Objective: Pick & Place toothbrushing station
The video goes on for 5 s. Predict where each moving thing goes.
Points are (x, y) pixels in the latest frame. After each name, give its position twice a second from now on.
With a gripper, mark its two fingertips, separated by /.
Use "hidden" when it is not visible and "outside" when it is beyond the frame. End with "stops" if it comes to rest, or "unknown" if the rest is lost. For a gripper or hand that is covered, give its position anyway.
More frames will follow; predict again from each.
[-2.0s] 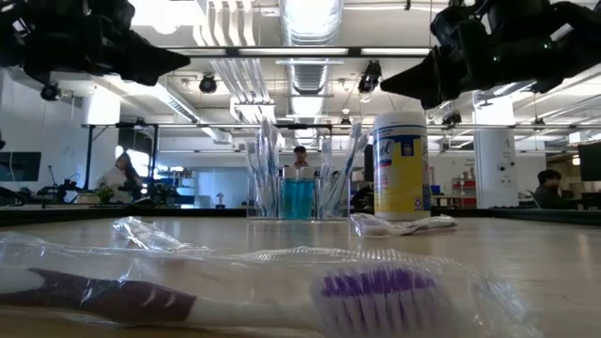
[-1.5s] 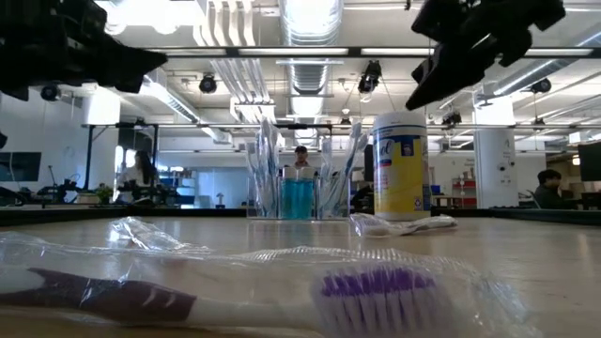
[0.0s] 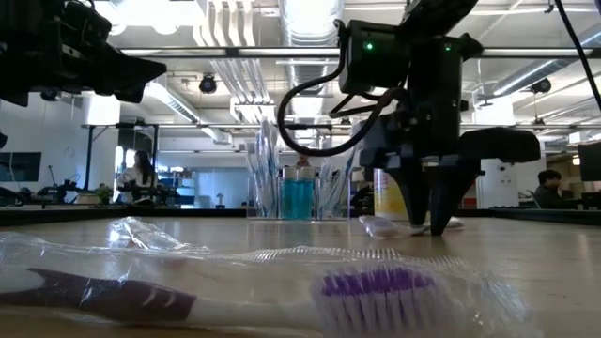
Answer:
wrapped white and blue toothbrush: (411, 226) (386, 177) (361, 127) (335, 77) (334, 109) (333, 140) (332, 166) stops
robot's right gripper: (432, 238)/(417, 235) (400, 210)/(399, 210) (326, 33)/(326, 33) (332, 67)/(332, 67) (330, 117)/(330, 118) (325, 143)/(326, 143) (326, 164)/(327, 164) (324, 161)/(330, 161) (324, 101)/(334, 103) outside/(369, 3) outside

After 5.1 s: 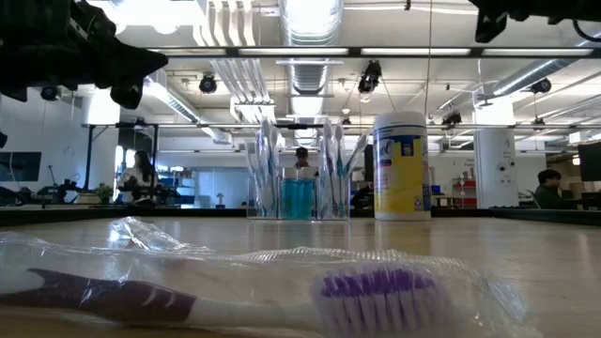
robot's left gripper: (169, 69)/(169, 69) (169, 66)/(168, 66) (168, 74)/(168, 73) (167, 88)/(166, 88) (171, 93)/(170, 92) (168, 69)/(168, 68) (164, 53)/(164, 52) (163, 69)/(163, 69) (161, 79)/(161, 78) (160, 88)/(160, 87) (160, 89)/(160, 89)
robot's right gripper: outside outside (476, 33)/(476, 33) (469, 53)/(469, 53) (468, 54)/(468, 54) (465, 44)/(465, 44) (421, 49)/(421, 49) (325, 71)/(325, 71) (214, 109)/(229, 119) (134, 187)/(174, 197) (136, 251)/(177, 249)

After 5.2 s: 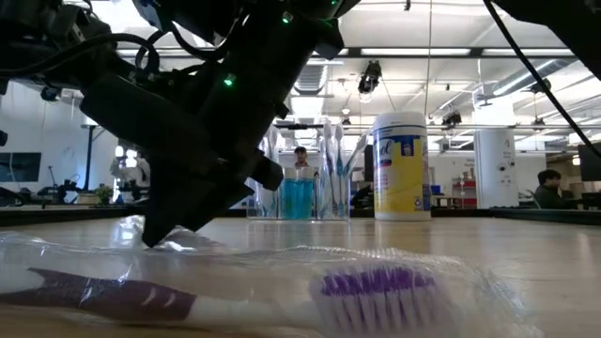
wrapped white and orange toothbrush: (167, 237) (244, 121) (321, 6) (414, 30) (446, 46) (474, 48) (460, 42) (404, 44) (357, 45) (333, 47) (322, 48)
robot's left gripper: (160, 89)/(160, 89) (160, 89)/(160, 88) (161, 89)/(161, 88) (163, 82)/(163, 82) (165, 69)/(165, 68) (165, 64)/(165, 64) (179, 63)/(179, 62) (207, 34)/(204, 29) (233, 38)/(224, 21) (256, 29)/(246, 13) (285, 33)/(280, 18)
robot's right gripper: (157, 253)/(180, 251) (188, 174)/(188, 174) outside (390, 9)/(390, 9) (434, 27)/(433, 27) (463, 26)/(462, 27) (448, 20)/(448, 20) (396, 30)/(396, 30) (337, 43)/(337, 43) (321, 35)/(321, 35) (311, 35)/(311, 36)

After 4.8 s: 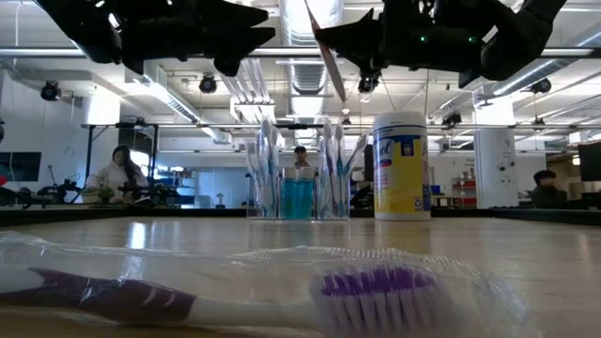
wrapped white and orange toothbrush: (324, 48) (319, 48) (319, 48) (320, 46) (320, 44) (321, 43) (321, 41) (321, 40) (321, 40) (320, 43) (308, 45)
robot's left gripper: (270, 28)/(263, 13) (299, 34)/(294, 20) (307, 31)/(303, 17) (308, 27)/(304, 12) (309, 21)/(305, 9) (308, 18)/(304, 6) (309, 18)/(306, 7) (310, 14)/(307, 5) (309, 12)/(308, 10) (308, 12)/(308, 11) (300, 6)/(299, 6)
robot's right gripper: (316, 35)/(316, 35) (311, 35)/(311, 35) (310, 36)/(310, 37) (311, 32)/(311, 32) (311, 30)/(311, 31) (312, 25)/(312, 26) (312, 24)/(312, 24) (311, 22)/(311, 22) (311, 22)/(311, 23) (311, 28)/(311, 31) (320, 24)/(319, 35)

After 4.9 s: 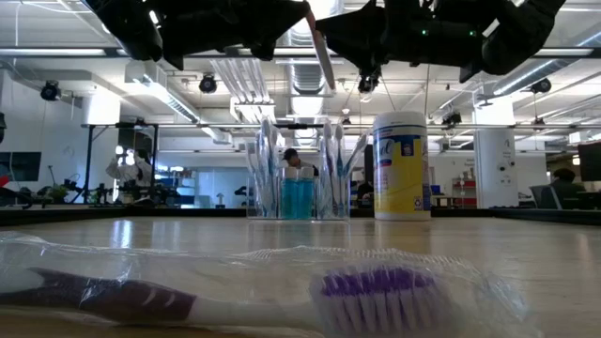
wrapped white and orange toothbrush: (319, 42) (263, 58) (263, 97) (262, 136) (263, 167) stops
robot's left gripper: (305, 8)/(304, 7) (260, 41)/(260, 40) (246, 86)/(246, 86) (260, 121)/(260, 120) (259, 158)/(259, 158) (258, 164)/(260, 164) (256, 156)/(263, 149) (243, 107)/(248, 93) (189, 74)/(185, 65) (160, 72)/(159, 71) (154, 90)/(154, 90)
robot's right gripper: (315, 26)/(314, 36) (366, 13)/(361, 26) (410, 39)/(410, 39) (416, 40)/(416, 40) (416, 40)/(416, 40) (416, 40)/(416, 40) (415, 35)/(415, 35) (410, 38)/(410, 38) (409, 42)/(409, 42) (403, 49)/(403, 50) (402, 49)/(402, 49)

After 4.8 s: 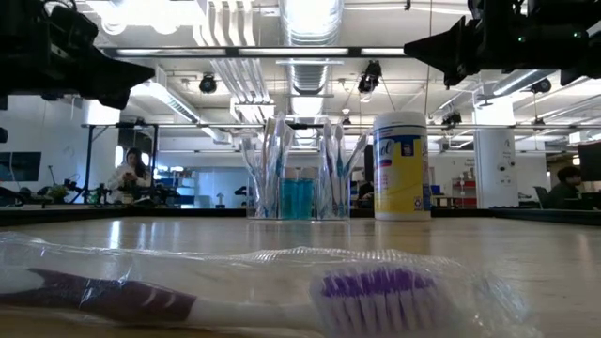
wrapped white and purple toothbrush: (242, 295) (242, 295) (242, 295) (242, 295) (242, 295) (242, 295) (249, 286) (239, 249) (237, 248) (235, 216) (232, 138)
robot's left gripper: (153, 80)/(153, 80) (146, 75)/(146, 75) (149, 87)/(148, 86) (154, 95)/(153, 94) (154, 96)/(153, 94) (154, 95)/(153, 93) (154, 97)/(153, 95) (154, 97)/(154, 97) (154, 100)/(154, 98) (148, 86)/(147, 84) (139, 66)/(138, 64)
robot's right gripper: (402, 49)/(402, 49) (402, 49)/(402, 49) (399, 51)/(399, 52) (338, 52)/(338, 52) (265, 60)/(266, 65) outside/(158, 81) (45, 246)/(164, 281) (236, 255)/(252, 244) (280, 263)/(283, 248) (305, 265)/(304, 264) (285, 149)/(285, 149)

